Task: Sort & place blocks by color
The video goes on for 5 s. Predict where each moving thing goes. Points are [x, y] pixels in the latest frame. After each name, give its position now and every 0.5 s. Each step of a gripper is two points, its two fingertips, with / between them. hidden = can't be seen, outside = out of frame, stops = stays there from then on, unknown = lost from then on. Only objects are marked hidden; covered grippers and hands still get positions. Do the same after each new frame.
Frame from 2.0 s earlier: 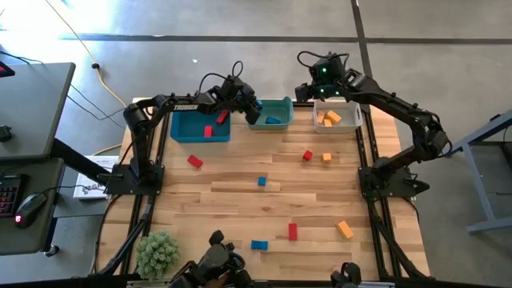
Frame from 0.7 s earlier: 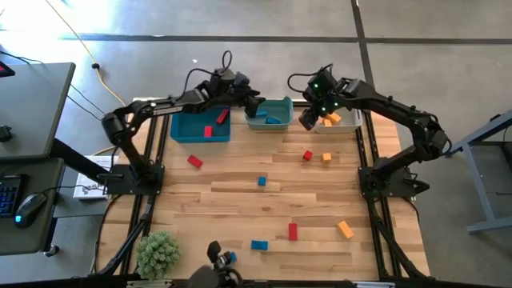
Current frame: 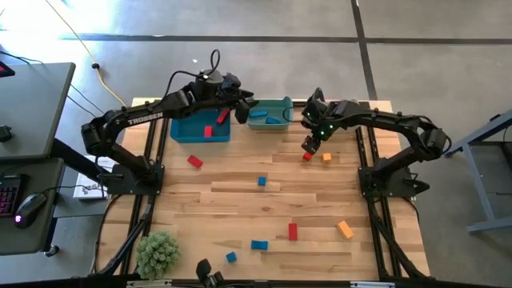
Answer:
small red cube: [307, 155] hidden [307, 155] hidden hidden hidden hidden [286, 133] [272, 120] [267, 121] [266, 125]
robot's left gripper: [254, 94]/[258, 101] [253, 93]/[258, 100] [253, 93]/[258, 100] [253, 93]/[258, 100] [253, 93]/[258, 100] [252, 92]/[258, 99] [251, 94]/[257, 100] [251, 99]/[257, 103] [251, 100]/[255, 102] [255, 108]/[257, 112] [258, 115]/[255, 124]
robot's right gripper: [308, 145]/[313, 138] [305, 158]/[310, 150] [306, 159]/[310, 151] [304, 156]/[309, 148] [305, 159]/[310, 152] [306, 159]/[309, 154] [300, 156]/[302, 152] [285, 137]/[287, 133] [272, 123]/[274, 117] [264, 124]/[266, 118] [265, 131]/[266, 126]

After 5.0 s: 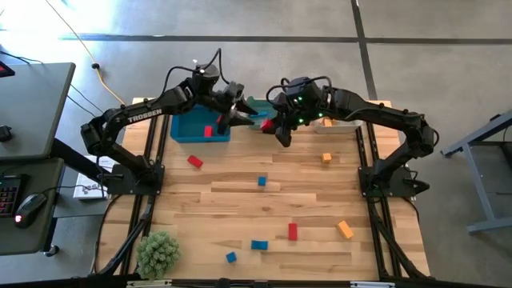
small red cube: [266, 125] [265, 139] [267, 142] [265, 144] [264, 145] [263, 146] [262, 146] hidden hidden hidden hidden
robot's left gripper: [258, 115]/[255, 124] [263, 128]/[258, 139] [267, 136]/[261, 147] [269, 139]/[263, 151] [268, 142]/[264, 150] [267, 143]/[264, 149] [262, 135]/[260, 141] [241, 110]/[242, 116] [215, 105]/[219, 109] [215, 116]/[219, 119] [218, 118]/[221, 121]
robot's right gripper: [265, 131]/[266, 126] [264, 144]/[265, 141] [267, 147]/[267, 145] [265, 150]/[266, 148] [263, 149]/[264, 148] [263, 149]/[264, 147] [263, 137]/[265, 134] [278, 133]/[284, 126] [296, 131]/[306, 126] [302, 143]/[312, 137] [315, 158]/[324, 151]

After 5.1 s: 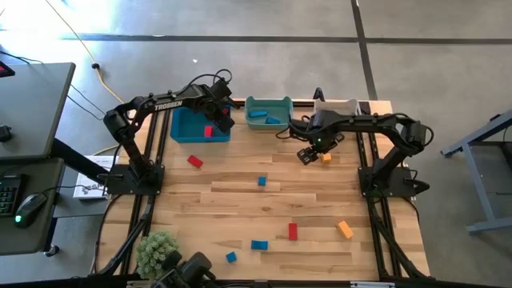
small orange cube: [326, 158] [326, 158] [326, 158] [326, 158] [326, 158] [327, 158] hidden hidden hidden hidden [323, 122]
robot's left gripper: [217, 117]/[222, 122] [216, 116]/[223, 123] [216, 116]/[223, 123] [216, 116]/[223, 122] [217, 115]/[224, 122] [219, 114]/[226, 120] [219, 114]/[226, 120] [220, 115]/[227, 122] [225, 120]/[231, 127] [237, 122]/[243, 130] [243, 140]/[249, 148]
robot's right gripper: [315, 158]/[325, 151] [316, 155]/[326, 149] [323, 160]/[333, 154] [321, 158]/[331, 153] [321, 161]/[331, 156] [323, 160]/[328, 158] [311, 139]/[315, 136] [325, 111]/[330, 108] [333, 117]/[337, 114] [331, 116]/[339, 112] [326, 113]/[335, 109]

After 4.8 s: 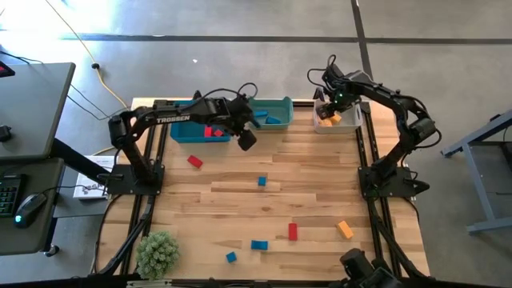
long blue block: [259, 245] [259, 245] [259, 245] [259, 245] [259, 245] [259, 245] [259, 245] [259, 245] [260, 245] [266, 233] [272, 215]
robot's left gripper: [244, 131]/[250, 139] [241, 157]/[245, 167] [243, 190]/[244, 203] [251, 215]/[249, 228] [255, 222]/[254, 236] [255, 232]/[254, 245] [256, 235]/[255, 249] [258, 239]/[256, 252] [257, 240]/[255, 252] [261, 238]/[260, 243] [271, 214]/[270, 220]
robot's right gripper: [328, 116]/[337, 112] [321, 111]/[330, 108] [312, 123]/[321, 119] [303, 128]/[312, 124] stops

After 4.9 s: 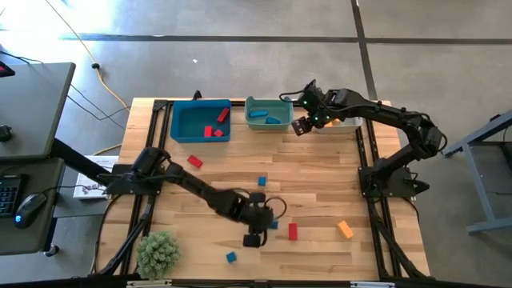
long blue block: [270, 224] [279, 179] [269, 122] [266, 118] [264, 113] [263, 113] [261, 116] stops
robot's left gripper: [268, 220]/[267, 226] [276, 177]/[276, 183] [265, 122]/[266, 127] [256, 103]/[259, 107] [258, 109]/[260, 114] [257, 108]/[260, 114] [250, 112]/[252, 119] [246, 116]/[248, 123] stops
robot's right gripper: [302, 127]/[311, 123] [305, 125]/[313, 121] [304, 122]/[312, 117] [294, 118]/[302, 115] [287, 133]/[296, 132] [283, 160]/[293, 160] [282, 190]/[292, 191] [285, 217]/[296, 218] [287, 228]/[298, 229] [287, 236]/[298, 236] [292, 240]/[298, 240]

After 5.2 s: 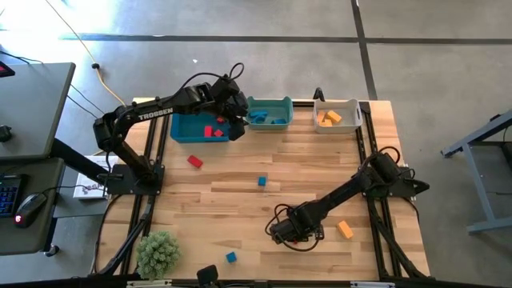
long red block: [294, 236] hidden hidden [258, 136] [257, 134] [255, 130] [252, 123] [250, 118] [250, 117] [245, 119] [228, 114]
robot's left gripper: [246, 116]/[248, 124] [242, 110]/[245, 117] [232, 107]/[235, 114] [234, 110]/[236, 116] [239, 115]/[241, 121] [249, 119]/[248, 129] [249, 119]/[249, 129] [252, 115]/[253, 123] [252, 117]/[252, 118] [246, 118]/[247, 119] [221, 116]/[222, 118]
robot's right gripper: [293, 240]/[295, 240] [274, 217]/[275, 216] [257, 175]/[259, 174] [257, 146]/[258, 146] [260, 138]/[260, 137] [259, 137]/[259, 136] [252, 127]/[251, 125] [253, 125]/[252, 124] [253, 125]/[252, 123] [254, 124]/[254, 118] [254, 129]/[255, 121]

